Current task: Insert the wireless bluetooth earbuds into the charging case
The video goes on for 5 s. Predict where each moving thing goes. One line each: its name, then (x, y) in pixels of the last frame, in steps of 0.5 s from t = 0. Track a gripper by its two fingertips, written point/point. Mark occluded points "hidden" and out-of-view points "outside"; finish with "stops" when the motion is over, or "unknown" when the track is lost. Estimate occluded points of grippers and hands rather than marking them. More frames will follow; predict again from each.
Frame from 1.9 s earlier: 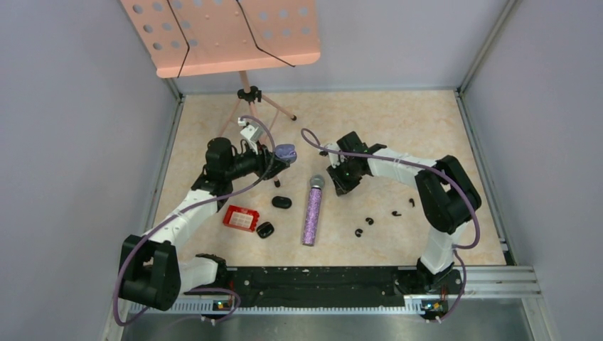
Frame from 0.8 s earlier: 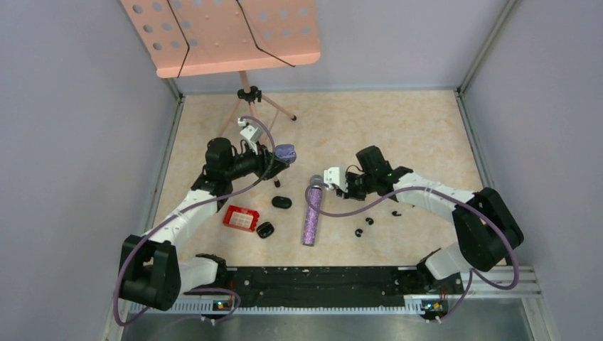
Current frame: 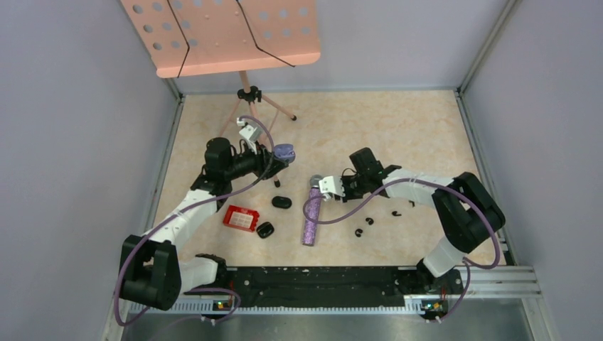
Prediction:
lavender earbud charging case: (285, 153) (285, 154) (287, 156) (293, 160) (304, 167) (312, 174) stops
small purple earbud: hidden hidden hidden (321, 154) (319, 167) (311, 171) stops
robot's left gripper: (283, 160)/(287, 163) (283, 161)/(288, 164) (283, 161)/(287, 164) (291, 166)/(294, 171) (303, 170)/(303, 178) (311, 175)/(311, 183) stops
robot's right gripper: (340, 195)/(339, 191) (337, 192)/(336, 188) (335, 186)/(335, 185) (329, 155)/(329, 155) (316, 167)/(316, 167) (308, 173)/(308, 172) stops

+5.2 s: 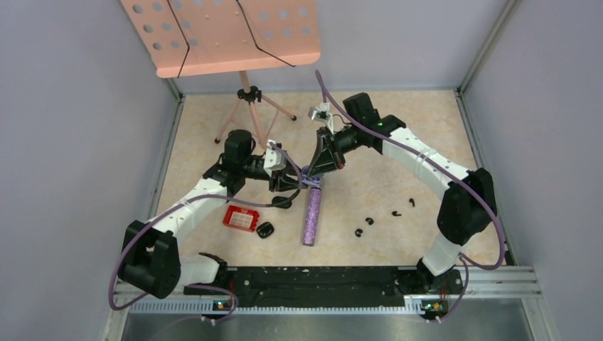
lavender earbud charging case: (311, 177) (312, 177) (312, 176) (312, 176) (311, 174) (311, 171) (310, 169) (312, 169) (315, 160) stops
robot's left gripper: (309, 177)/(308, 186) (309, 177)/(308, 186) (309, 177)/(308, 185) (309, 177)/(308, 185) (309, 175)/(308, 183) (308, 173)/(308, 181) (308, 169)/(308, 177) (310, 170)/(310, 179) (314, 159)/(316, 165) (316, 157)/(318, 163) (317, 162)/(318, 168)
robot's right gripper: (307, 175)/(306, 175) (304, 174)/(304, 174) (305, 174)/(305, 174) (306, 176)/(306, 175) (307, 175)/(307, 173) (307, 173)/(306, 170) (310, 169)/(308, 163) (318, 165)/(317, 145) (322, 172)/(322, 150) (338, 163)/(342, 143) (331, 164)/(334, 148)

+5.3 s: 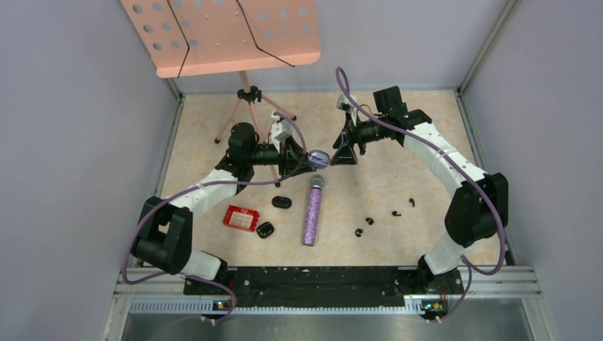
robot's right gripper: (329, 163)/(332, 148) (329, 161)/(333, 148) (328, 162)/(329, 147) (328, 166)/(330, 151) (327, 166)/(329, 153) (327, 166)/(330, 156) (332, 162)/(334, 148) (323, 168)/(323, 162) (323, 170)/(322, 164) (319, 169)/(319, 167) (317, 168)/(317, 167)

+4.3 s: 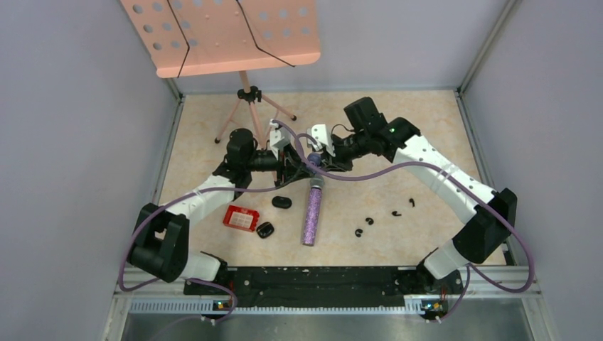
lavender earbud charging case: (315, 163) (313, 164) (311, 163) (310, 161) (309, 159) (309, 156) (314, 151) (324, 151) (326, 161) hidden hidden
robot's left gripper: (314, 167)/(315, 174) (311, 167)/(312, 173) (310, 166)/(311, 173) (308, 164)/(308, 171) (308, 161)/(308, 168) (307, 163)/(307, 170) (309, 153)/(311, 158) (322, 154)/(326, 154) (316, 164)/(333, 162) (286, 168)/(304, 182) (222, 188)/(249, 184)
robot's right gripper: (319, 171)/(319, 167) (317, 168)/(317, 167) (316, 167)/(316, 166) (316, 164)/(316, 164) (317, 171)/(317, 157) (320, 172)/(322, 141) (324, 175)/(329, 146) (369, 181)/(385, 159) (369, 185)/(384, 164) (345, 184)/(353, 162) (297, 199)/(297, 180)

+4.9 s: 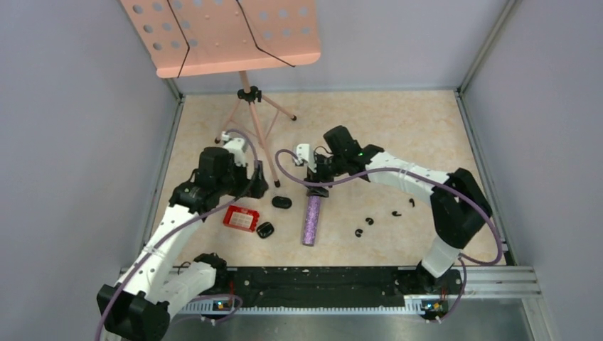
robot's left gripper: (241, 183)/(267, 187) (211, 196)/(237, 188) (210, 194)/(235, 185) (238, 190)/(253, 187) (268, 193)/(282, 197) (272, 194)/(287, 198) (282, 209)/(295, 214) (238, 179)/(259, 176) (217, 184)/(236, 174) (218, 183)/(235, 172) (223, 186)/(238, 174)
robot's right gripper: (306, 194)/(307, 175) (286, 211)/(284, 191) (290, 199)/(291, 179) (291, 188)/(294, 170) (321, 167)/(329, 146) (329, 177)/(341, 160) (325, 178)/(337, 165) (297, 191)/(307, 182) (278, 200)/(294, 190) (276, 202)/(294, 194) (286, 208)/(301, 200)

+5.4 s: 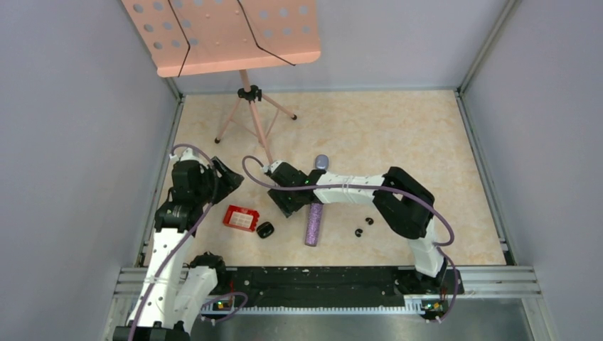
robot's left gripper: (227, 189)/(242, 177) (228, 188)/(243, 177) (241, 185)/(255, 177) (285, 146)/(294, 155) (305, 131)/(310, 142) (311, 131)/(313, 136) (313, 134)/(314, 141) (316, 139)/(317, 147) stops
robot's right gripper: (285, 211)/(296, 201) (289, 205)/(297, 196) (299, 201)/(303, 192) (317, 150)/(322, 138) (318, 138)/(323, 127) (316, 138)/(320, 126) (330, 135)/(339, 110) (324, 154)/(326, 138) (321, 148)/(322, 135) (322, 145)/(322, 142) (322, 145)/(323, 141)

